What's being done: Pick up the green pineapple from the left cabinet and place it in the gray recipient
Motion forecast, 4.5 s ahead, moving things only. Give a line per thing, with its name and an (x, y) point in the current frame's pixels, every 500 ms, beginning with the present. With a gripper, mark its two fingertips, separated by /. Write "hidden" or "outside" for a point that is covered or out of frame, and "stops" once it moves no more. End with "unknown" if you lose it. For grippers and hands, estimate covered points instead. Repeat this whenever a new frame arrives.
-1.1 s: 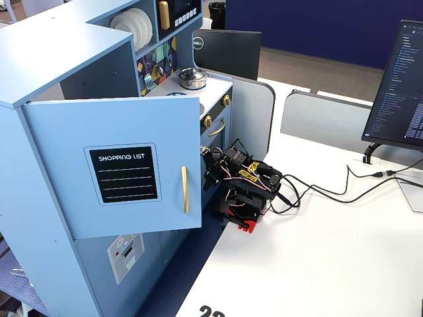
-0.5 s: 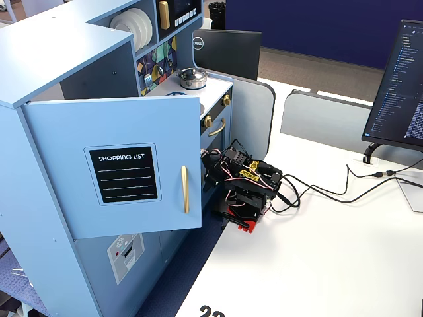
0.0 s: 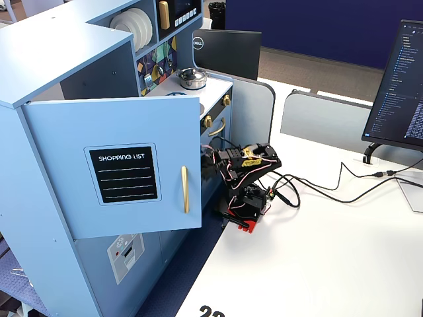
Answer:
black robot gripper: (186, 188)/(186, 183) (170, 183)/(168, 174) (157, 185)/(155, 174) (148, 182)/(148, 175) (160, 165)/(160, 159) (175, 126)/(178, 121) (170, 102)/(176, 96) (161, 113)/(169, 105) (169, 121)/(177, 112) (187, 162)/(191, 157)

